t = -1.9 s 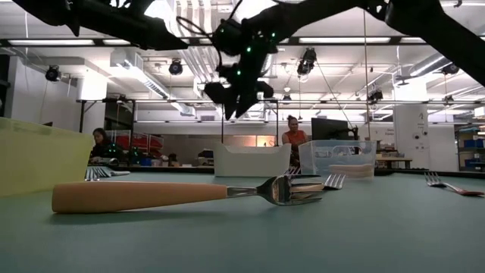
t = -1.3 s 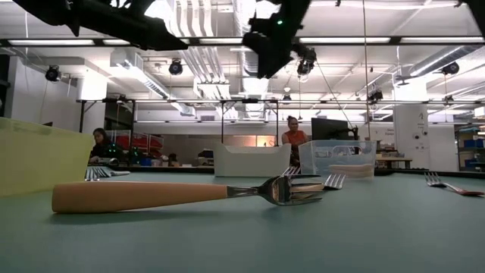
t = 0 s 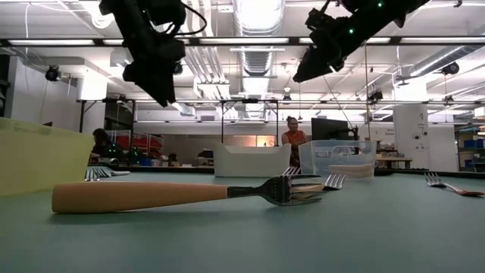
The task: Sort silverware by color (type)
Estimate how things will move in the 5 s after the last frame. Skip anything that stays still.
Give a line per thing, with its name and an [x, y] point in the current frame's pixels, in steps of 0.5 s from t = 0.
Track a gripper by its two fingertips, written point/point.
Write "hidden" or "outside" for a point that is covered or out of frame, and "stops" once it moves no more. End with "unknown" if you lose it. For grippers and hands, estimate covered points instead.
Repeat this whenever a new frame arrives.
robot's left gripper: [166, 106]/[172, 103] [171, 107]/[177, 104] [176, 105]/[181, 102] [181, 99]/[185, 95] [199, 68]/[201, 57] [195, 52]/[197, 38] [188, 41]/[187, 26] [177, 53]/[175, 44] [182, 51]/[182, 52] [184, 60]/[182, 66] [178, 72]/[174, 80]
robot's right gripper: [294, 81]/[296, 81] [308, 101]/[311, 104] [331, 114]/[336, 120] [365, 118]/[373, 124] [394, 113]/[396, 119] [425, 110]/[432, 118] [477, 137]/outside [471, 154]/[481, 153] [443, 152]/[460, 152] [433, 153]/[453, 152] [430, 160]/[452, 159]

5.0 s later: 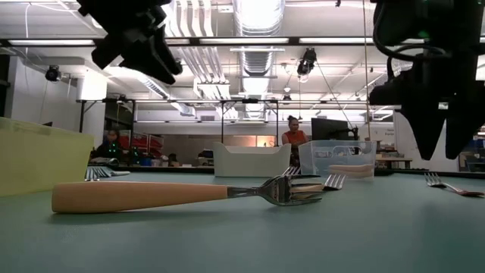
copper-toned metal fork: [454, 187] [454, 187] [454, 187] [443, 184] [400, 150] [335, 93] [287, 59] [277, 61] stops
robot's left gripper: [178, 72]/[174, 80] [180, 68]/[178, 76] [180, 69]/[178, 77] [181, 69]/[179, 77] [194, 61]/[193, 66] [219, 34]/[224, 29] [236, 14]/[244, 6] [260, 24]/[271, 19] [263, 20]/[270, 17] [263, 20]/[263, 20] [263, 19]/[263, 19]
robot's right gripper: [430, 160]/[452, 159] [433, 172]/[457, 172] [433, 191]/[453, 192] [431, 189]/[431, 189] [393, 154]/[393, 154] [316, 75]/[316, 75] [281, 53]/[281, 53] [264, 52]/[264, 52] [264, 49]/[264, 49] [264, 50]/[266, 50] [259, 53]/[270, 54]

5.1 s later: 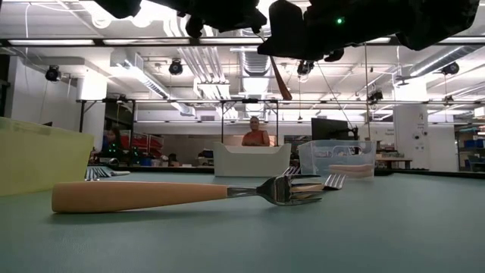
copper-toned metal fork: [273, 61] [230, 40] [102, 18] [33, 40] [12, 68] [11, 83] [13, 94] [15, 102] [15, 102] hidden hidden
robot's left gripper: [263, 18]/[263, 18] outside outside [80, 30]/[80, 30] [37, 82]/[37, 82] [25, 106]/[25, 106] [23, 111]/[23, 111] [23, 111]/[23, 111] [23, 111]/[23, 111] [24, 114]/[20, 112] [25, 97]/[20, 93]
robot's right gripper: [259, 53]/[271, 54] [255, 40]/[269, 43] [258, 26]/[271, 29] [258, 36]/[270, 38] [258, 42]/[270, 43] stops

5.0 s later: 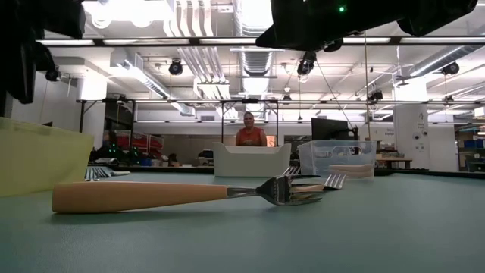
robot's left gripper: [26, 101]/[20, 96] outside outside outside outside outside outside outside outside outside outside
robot's right gripper: [257, 45]/[270, 47] [257, 47]/[270, 48] [257, 47]/[270, 48] [257, 47]/[270, 48] [257, 47]/[270, 48] [257, 47]/[270, 48] [257, 47]/[269, 49] [255, 45]/[268, 47] [255, 45]/[268, 47] [255, 46]/[268, 48] [262, 16]/[274, 22]

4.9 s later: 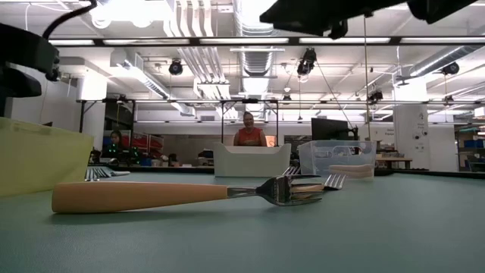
white-handled fork: hidden hidden hidden hidden hidden hidden hidden hidden hidden [462, 186] [439, 184]
robot's left gripper: outside outside outside [43, 83]/[43, 83] [150, 42]/[150, 42] [202, 57]/[202, 57] [211, 49]/[211, 49] [207, 51]/[207, 51] stops
robot's right gripper: [261, 22]/[273, 28] [264, 13]/[275, 21] [264, 14]/[275, 21] outside/[286, 3] [325, 55]/[335, 63] [391, 106]/[406, 115] outside outside outside [471, 192]/[473, 192] [417, 175]/[417, 175]

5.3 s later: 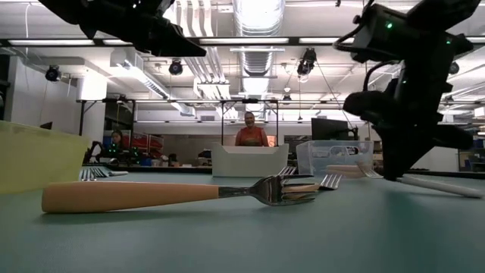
white-handled fork: [421, 182] [421, 184] [420, 187] [419, 187] [417, 187] [365, 147] [300, 99] [277, 42] [270, 32] [268, 34] [266, 35]
robot's left gripper: [205, 53]/[205, 53] [204, 54]/[204, 54] [205, 54]/[205, 54] [204, 54]/[204, 54] [206, 49]/[206, 49] [209, 52]/[209, 52] [215, 44]/[215, 44] [234, 40]/[235, 38] [258, 46]/[263, 41] [271, 50]/[276, 45] [272, 52]/[273, 51]
robot's right gripper: [391, 181]/[391, 181] [381, 187]/[392, 189] [383, 189]/[400, 191] [383, 188]/[390, 189] [387, 196]/[387, 196] [358, 151]/[358, 151] [286, 92]/[286, 92] [273, 34]/[273, 35] [268, 19]/[268, 19] stops

